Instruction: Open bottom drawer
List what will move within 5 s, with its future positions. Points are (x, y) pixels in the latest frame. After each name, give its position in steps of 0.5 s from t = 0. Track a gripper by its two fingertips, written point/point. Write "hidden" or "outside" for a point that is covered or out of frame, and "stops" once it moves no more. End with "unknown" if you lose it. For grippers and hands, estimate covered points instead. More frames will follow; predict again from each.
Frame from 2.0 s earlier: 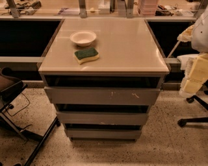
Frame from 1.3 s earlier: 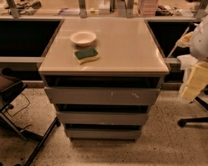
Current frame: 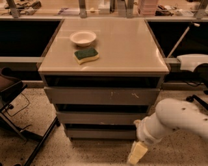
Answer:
robot gripper with yellow fingers: (134, 122)/(130, 163) (135, 123)/(128, 163) (130, 119)/(122, 155) (125, 116)/(115, 146) (122, 117)/(110, 143) (119, 125)/(107, 148) (116, 132)/(103, 154) (115, 135)/(103, 156) (116, 133)/(104, 154) (116, 129)/(105, 150) (117, 127)/(104, 147)

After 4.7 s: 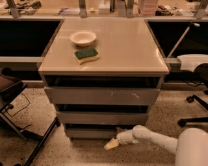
gray drawer: (103, 133) (103, 133) (103, 133) (103, 133) (103, 133) (103, 133) (102, 134) (103, 136) (102, 137) (103, 137) (103, 138)
robot gripper with yellow fingers: (117, 128)/(105, 148) (117, 127)/(104, 147) (116, 126)/(102, 144) (116, 126)/(104, 142) (114, 127)/(105, 139) (112, 128)/(107, 137) (111, 130)/(107, 138) (111, 133)/(107, 141) (110, 135)/(106, 143) (111, 138)/(107, 145) (111, 140)/(108, 147)

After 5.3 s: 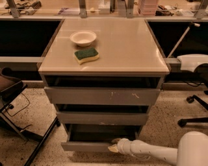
gray drawer: (103, 139) (103, 140) (103, 141) (103, 141) (103, 142) (103, 143) (103, 144) (102, 145) (103, 146) stops
robot gripper with yellow fingers: (112, 141)/(108, 148) (112, 143)/(109, 150) (113, 144)/(109, 151) (113, 146)/(110, 153) (114, 148)/(110, 154) (115, 150)/(111, 156) (115, 151)/(111, 158) (116, 153)/(112, 160) (118, 156)/(114, 162) (119, 158)/(115, 164) (120, 160)/(116, 165)

